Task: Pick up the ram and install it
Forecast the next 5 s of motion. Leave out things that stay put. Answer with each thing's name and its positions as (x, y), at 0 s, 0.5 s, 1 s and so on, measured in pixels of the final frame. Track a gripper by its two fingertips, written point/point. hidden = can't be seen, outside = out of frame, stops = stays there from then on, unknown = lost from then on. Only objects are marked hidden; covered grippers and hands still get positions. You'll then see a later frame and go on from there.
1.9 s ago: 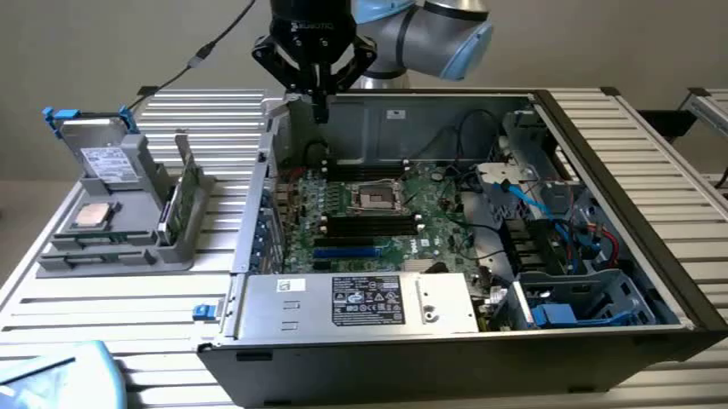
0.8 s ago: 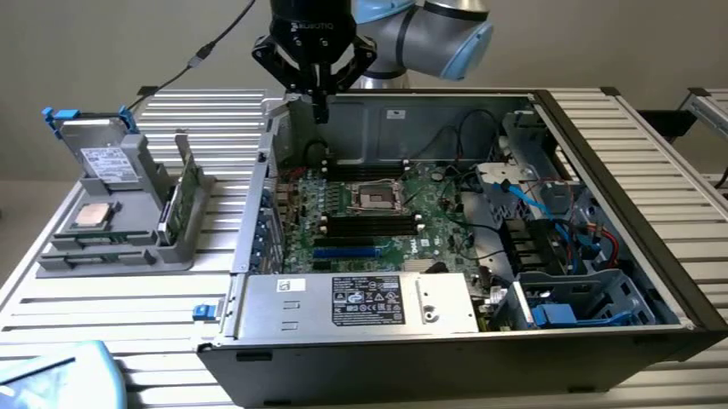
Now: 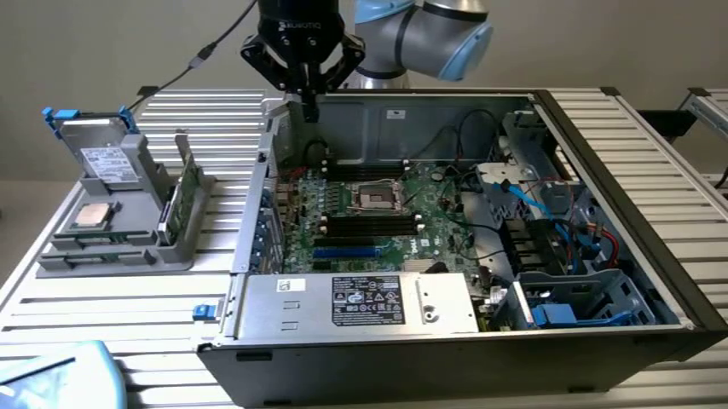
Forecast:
gripper: (310, 116)/(310, 116) (294, 114)/(294, 114) (276, 113)/(276, 113) (258, 111)/(258, 111) (244, 110)/(244, 110) (234, 110)/(234, 110) (216, 110)/(216, 110) (197, 110)/(197, 110) (177, 110)/(177, 110) (154, 111)/(154, 111) (130, 111)/(130, 111)

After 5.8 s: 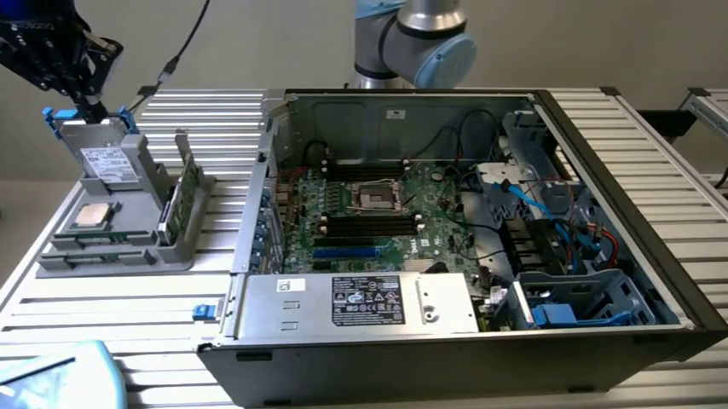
gripper: (99, 115)/(99, 115) (80, 119)/(80, 119) (65, 121)/(65, 121) (65, 122)/(64, 122) (58, 129)/(58, 129) (53, 137)/(53, 137) (50, 145)/(50, 145) (48, 150)/(48, 150) stops

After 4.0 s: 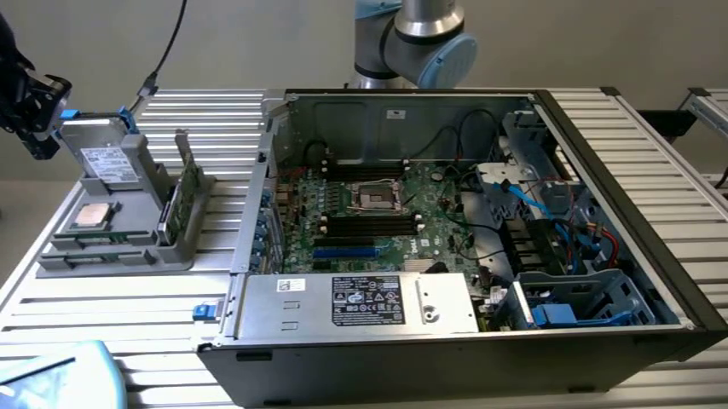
gripper: (48, 150)/(47, 150) (48, 150)/(47, 150) (47, 150)/(47, 150) (47, 151)/(47, 151) (47, 152)/(47, 152) (47, 154)/(47, 154) (48, 156)/(48, 156) (49, 159)/(49, 159) (50, 160)/(50, 161) stops

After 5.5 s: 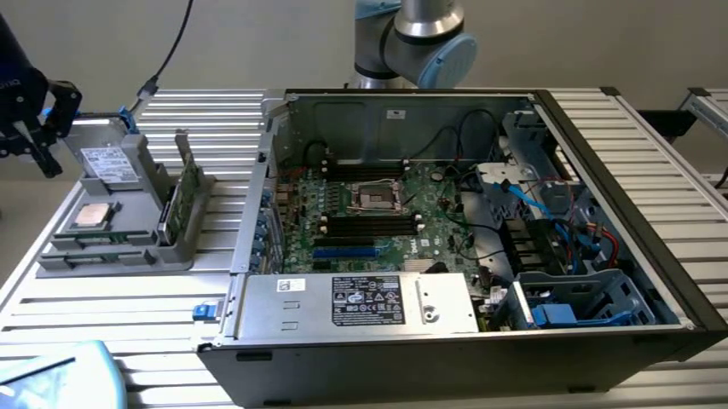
gripper: (52, 168)/(51, 168) (52, 171)/(52, 171) (53, 173)/(53, 173) (54, 176)/(54, 176) (55, 178)/(55, 178) (56, 181)/(56, 181) (58, 183)/(57, 184) stops

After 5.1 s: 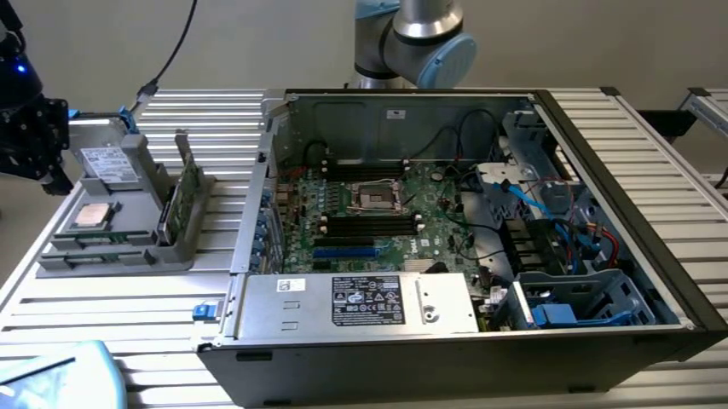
gripper: (60, 188)/(60, 189) (64, 183)/(55, 194) (68, 185)/(56, 200) (70, 190)/(59, 205) (72, 196)/(62, 211) (74, 201)/(66, 216) (78, 206)/(70, 221) (81, 210)/(74, 225) (84, 215)/(78, 230) (87, 220)/(81, 235) (89, 224)/(84, 239)

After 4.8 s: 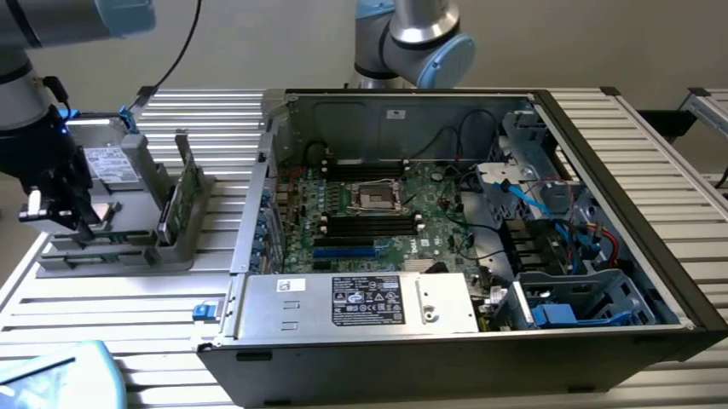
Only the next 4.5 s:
gripper: (88, 222)/(83, 237) (90, 227)/(85, 241) (92, 231)/(87, 246) (92, 236)/(87, 251) (94, 240)/(89, 255) (95, 243)/(91, 258) (98, 247)/(93, 261) (100, 250)/(96, 265) stops

